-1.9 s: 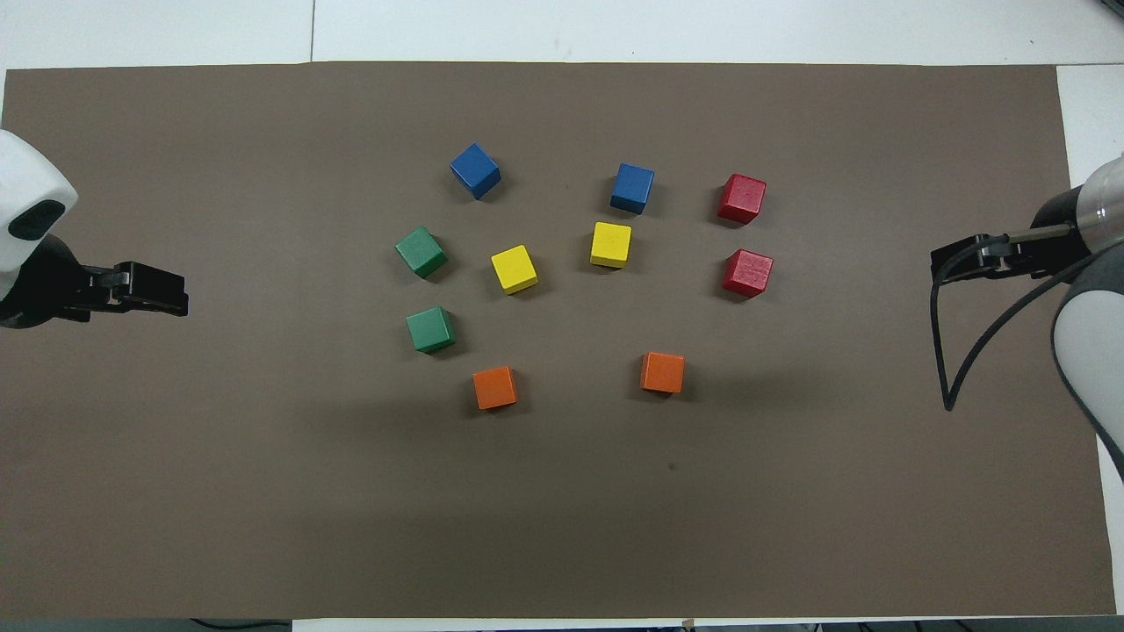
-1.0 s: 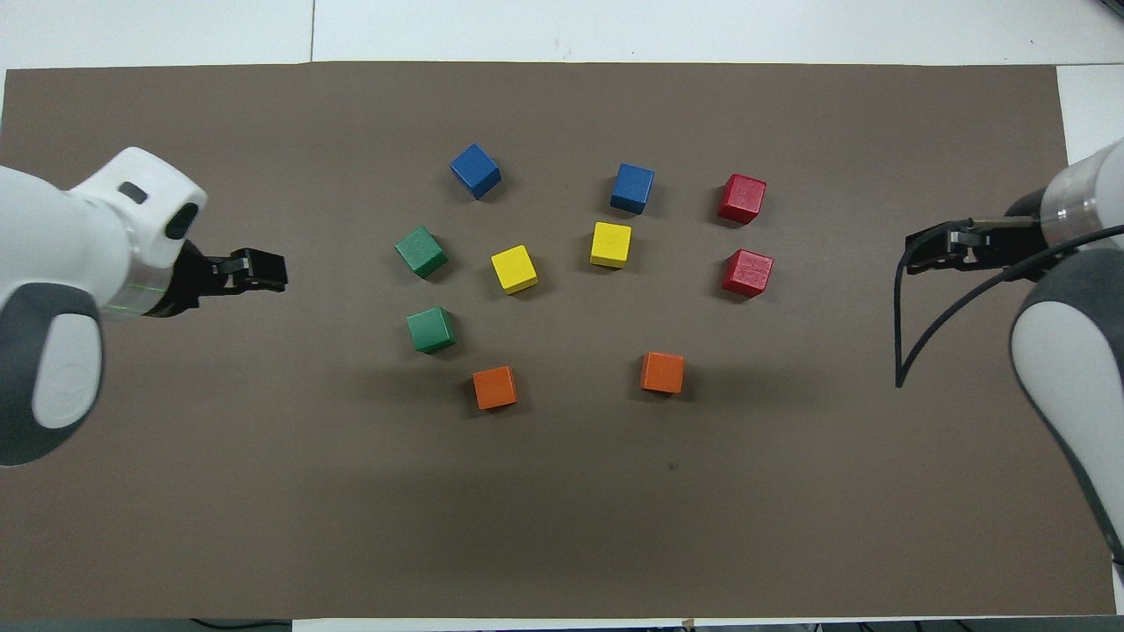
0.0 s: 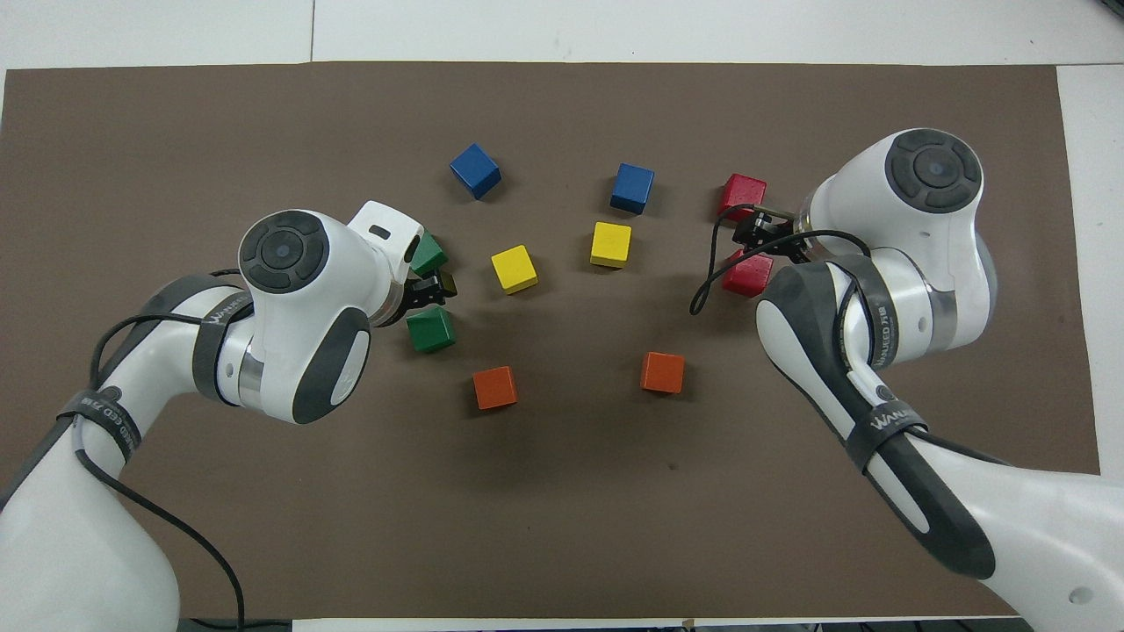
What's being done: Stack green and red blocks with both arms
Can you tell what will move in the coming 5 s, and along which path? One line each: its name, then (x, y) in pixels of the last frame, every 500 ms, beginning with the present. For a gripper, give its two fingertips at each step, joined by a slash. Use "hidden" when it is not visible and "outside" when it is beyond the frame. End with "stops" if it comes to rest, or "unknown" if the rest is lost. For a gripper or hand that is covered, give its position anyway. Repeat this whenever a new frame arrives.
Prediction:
green block: (430, 330) (428, 332) (358, 323) (247, 306) (226, 303) (237, 306) (239, 307) (239, 307) (239, 307) hidden hidden
green block: (420, 251) (420, 251) (420, 251) (420, 251) (420, 251) (420, 251) (420, 251) (420, 251) (420, 251) (418, 254) (332, 249)
red block: (746, 272) (746, 272) (746, 272) (742, 273) (774, 271) (858, 275) (896, 286) stops
robot's left gripper: (436, 295)/(375, 315) (445, 303)/(389, 325) (397, 308)/(363, 321) (239, 281)/(200, 284) (253, 284)/(217, 282) (259, 290)/(224, 287) (260, 261)/(199, 262) (376, 190)/(319, 224) (430, 215)/(383, 255) (445, 241)/(411, 271) (356, 244)/(321, 260)
robot's right gripper: (813, 271)/(750, 248) (775, 271)/(716, 249) (771, 271)/(713, 250) (760, 273)/(721, 258) (765, 271)/(731, 261) (904, 268)/(864, 265) (915, 284)/(878, 282) (906, 284)/(870, 283) (907, 284)/(870, 282) (931, 275)/(868, 272) (935, 223)/(862, 216)

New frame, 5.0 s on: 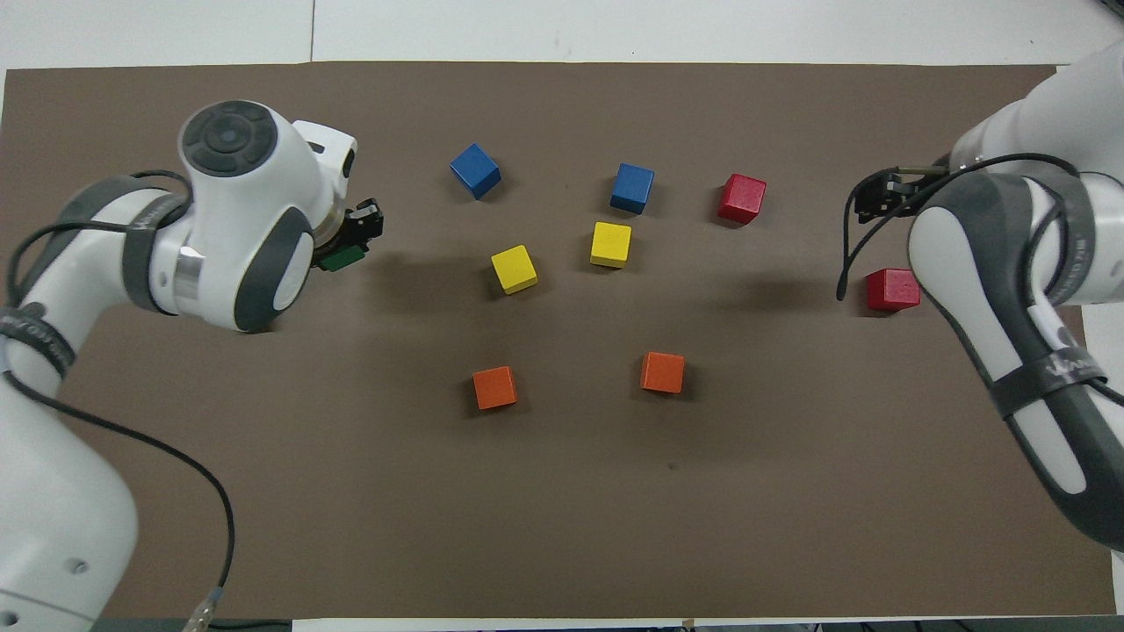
green block: (337, 248) (227, 278) (195, 293) (209, 297) stops
red block: (741, 198) hidden hidden hidden hidden hidden (876, 225) (904, 266) (906, 283) stops
robot's left gripper: (364, 242)/(329, 259) (218, 302)/(177, 302) (227, 303)/(189, 302) (230, 304)/(192, 303) (236, 308)/(199, 307) (242, 307)/(194, 306) (239, 303)/(172, 301) (150, 302)/(65, 301) (128, 319)/(39, 320) (108, 291)/(16, 293) (143, 281)/(50, 276)
robot's right gripper: (943, 223)/(869, 216) (808, 212)/(743, 192) (766, 195)/(707, 174) (767, 191)/(710, 170) (753, 198)/(708, 184) (748, 202)/(715, 193) (877, 212)/(837, 208) (927, 266)/(888, 260) (914, 274)/(877, 268) (919, 275)/(882, 270) (923, 276)/(884, 270)

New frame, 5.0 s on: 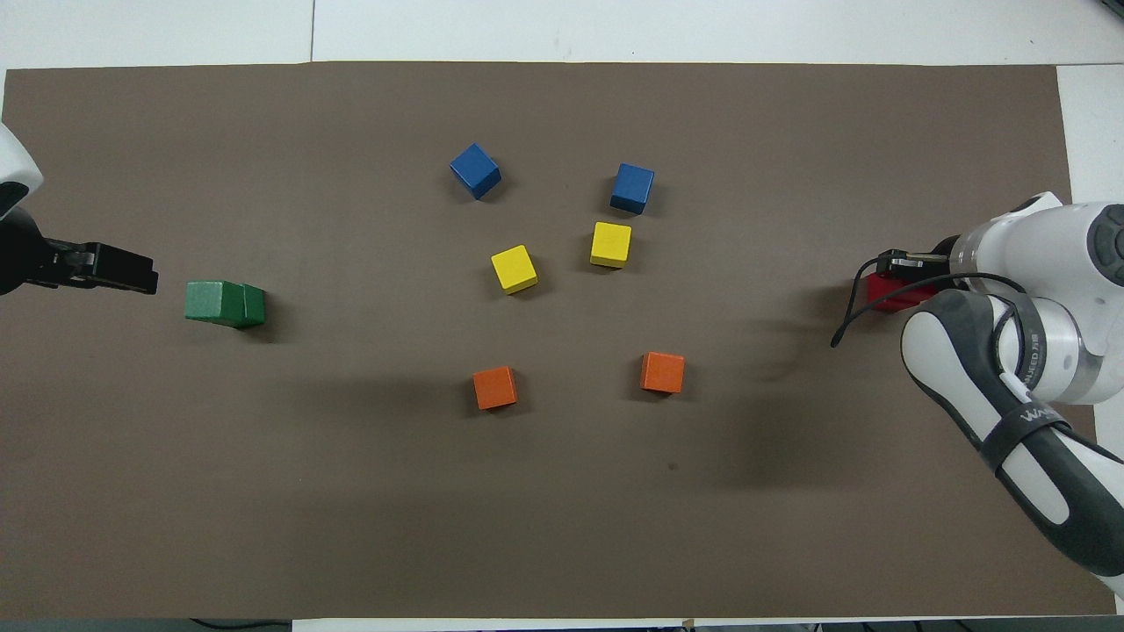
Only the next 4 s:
robot's right gripper: (924, 276)/(884, 270) (943, 273)/(878, 264) (1000, 249)/(920, 241) (1032, 271)/(943, 264) (1031, 252)/(940, 247) (1042, 269)/(949, 263) stops

